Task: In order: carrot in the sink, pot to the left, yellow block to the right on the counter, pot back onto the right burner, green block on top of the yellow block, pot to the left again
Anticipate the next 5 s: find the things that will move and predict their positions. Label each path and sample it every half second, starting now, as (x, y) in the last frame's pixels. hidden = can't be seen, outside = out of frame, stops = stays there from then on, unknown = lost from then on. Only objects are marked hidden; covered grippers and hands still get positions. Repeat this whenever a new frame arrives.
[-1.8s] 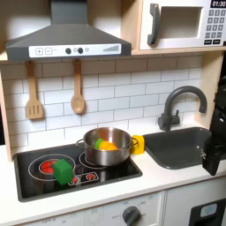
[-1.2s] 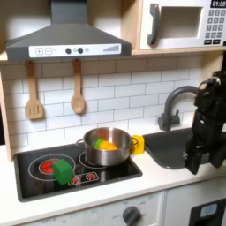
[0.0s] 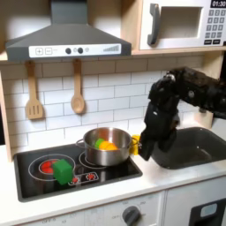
gripper: (155, 151) (147, 140) (141, 122) (129, 108) (115, 94) (103, 85) (101, 78) (96, 66) (91, 58) (86, 52) (82, 51)

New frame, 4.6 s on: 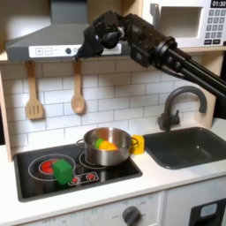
gripper: (85, 52) (81, 52) (85, 53) (90, 58) (110, 81) (138, 115) (166, 138) (188, 160) (208, 172) (215, 175) (209, 174)

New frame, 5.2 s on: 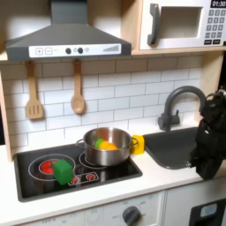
gripper: (206, 173) (206, 172) (206, 172) (206, 172) (202, 170) (189, 161) (180, 143) (177, 126) (174, 107) (171, 93) (172, 88)

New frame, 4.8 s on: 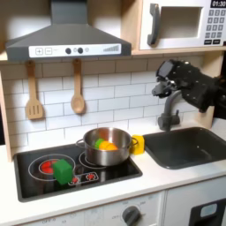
gripper: (171, 90) (173, 85) (174, 83) (174, 77) (168, 69) (166, 58) (163, 51) (159, 46) (157, 47) (156, 49) (152, 49)

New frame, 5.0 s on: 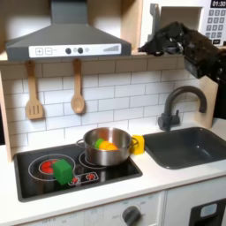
gripper: (152, 49) (150, 49) (151, 49) (151, 49) (152, 50) (154, 62) (158, 82) (156, 102) (164, 124) (173, 138) (175, 146)

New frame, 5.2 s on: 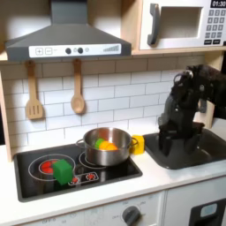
gripper: (177, 149) (179, 159) (180, 164) (181, 164) (181, 164) (179, 163) (164, 157) (147, 147) (135, 141) (124, 138) (116, 137)

